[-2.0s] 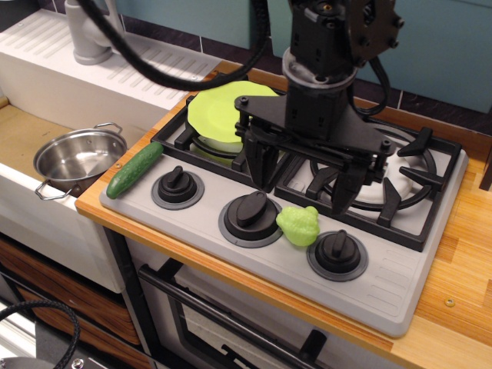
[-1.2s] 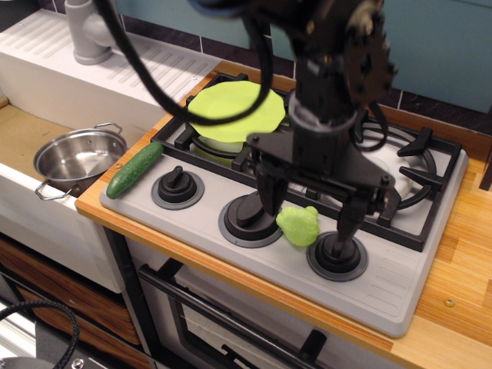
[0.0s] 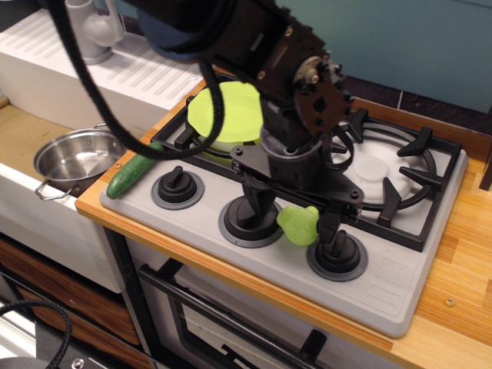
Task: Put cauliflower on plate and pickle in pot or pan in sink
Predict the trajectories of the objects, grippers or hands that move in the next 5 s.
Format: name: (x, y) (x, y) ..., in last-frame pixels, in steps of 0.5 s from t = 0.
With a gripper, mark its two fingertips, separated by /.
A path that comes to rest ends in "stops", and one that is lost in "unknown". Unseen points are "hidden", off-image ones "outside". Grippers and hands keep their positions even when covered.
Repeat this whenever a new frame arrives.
light green toy cauliflower: (299, 225) (299, 225) (299, 225) (299, 225) (299, 226) (305, 225) (314, 223) (277, 149) (251, 106) (248, 93) (244, 79)
black robot gripper: (261, 216)/(325, 242) (268, 204)/(330, 231) (272, 206)/(333, 232) (270, 216)/(332, 242) (272, 221)/(329, 243) (279, 219)/(332, 238) (286, 215)/(343, 234) (253, 141)/(304, 163) (233, 99)/(274, 120) (232, 87)/(268, 106) (230, 75)/(261, 91)

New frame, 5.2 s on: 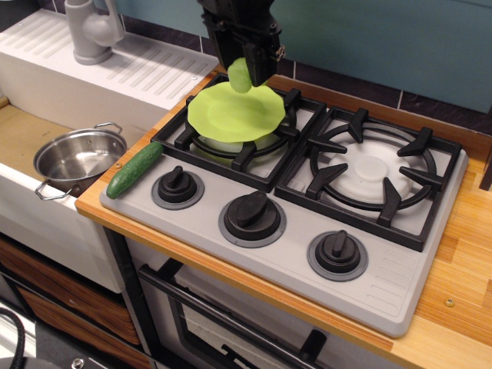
light green toy cauliflower: (242, 74) (244, 98) (250, 115) stops
black robot gripper: (230, 71)/(258, 85) (231, 85)/(270, 103) (237, 90)/(288, 111) (231, 77)/(286, 99) (224, 77)/(280, 100) (189, 91)/(248, 109) (140, 89)/(198, 105) (104, 78)/(160, 100) (105, 114)/(160, 134) (108, 150)/(162, 167) (105, 160)/(156, 176)

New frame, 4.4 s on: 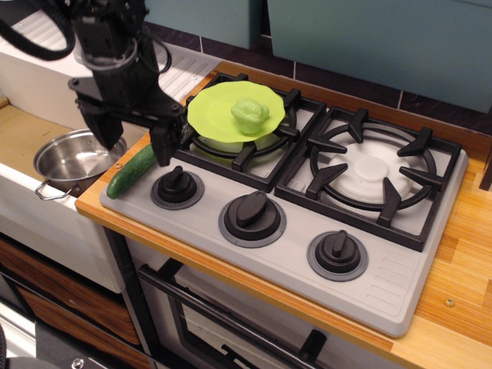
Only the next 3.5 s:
dark green toy pickle: (135, 169) (135, 169) (135, 169) (132, 169) (128, 171) (119, 167) (100, 136) (89, 135)
black robot gripper: (109, 148)/(164, 165) (105, 158)/(157, 174) (101, 168)/(150, 183) (106, 172)/(144, 184) (111, 175)/(138, 185) (104, 170)/(129, 181) (85, 139)/(110, 149) (75, 137)/(98, 147)

